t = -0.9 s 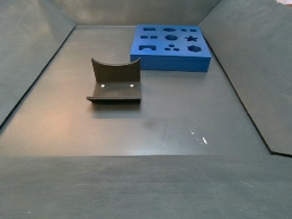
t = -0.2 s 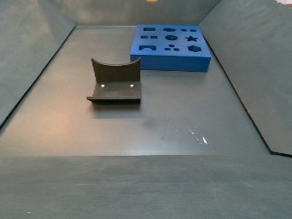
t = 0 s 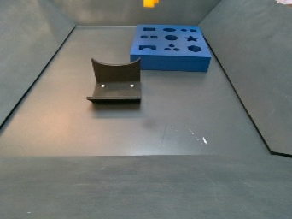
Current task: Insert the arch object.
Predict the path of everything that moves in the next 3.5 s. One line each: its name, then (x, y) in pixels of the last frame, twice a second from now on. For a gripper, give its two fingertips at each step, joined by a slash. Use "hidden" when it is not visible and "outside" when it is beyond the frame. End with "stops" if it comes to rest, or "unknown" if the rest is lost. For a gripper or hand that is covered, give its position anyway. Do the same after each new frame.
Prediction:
orange arch block: (151, 2) (150, 5) (151, 7) (153, 11) (149, 16) (144, 22) (148, 29) (146, 31)
robot gripper: outside outside outside (154, 5)/(152, 2) (149, 11)/(148, 9) (145, 19)/(144, 16) (148, 27)/(148, 23) (146, 28)/(146, 25)

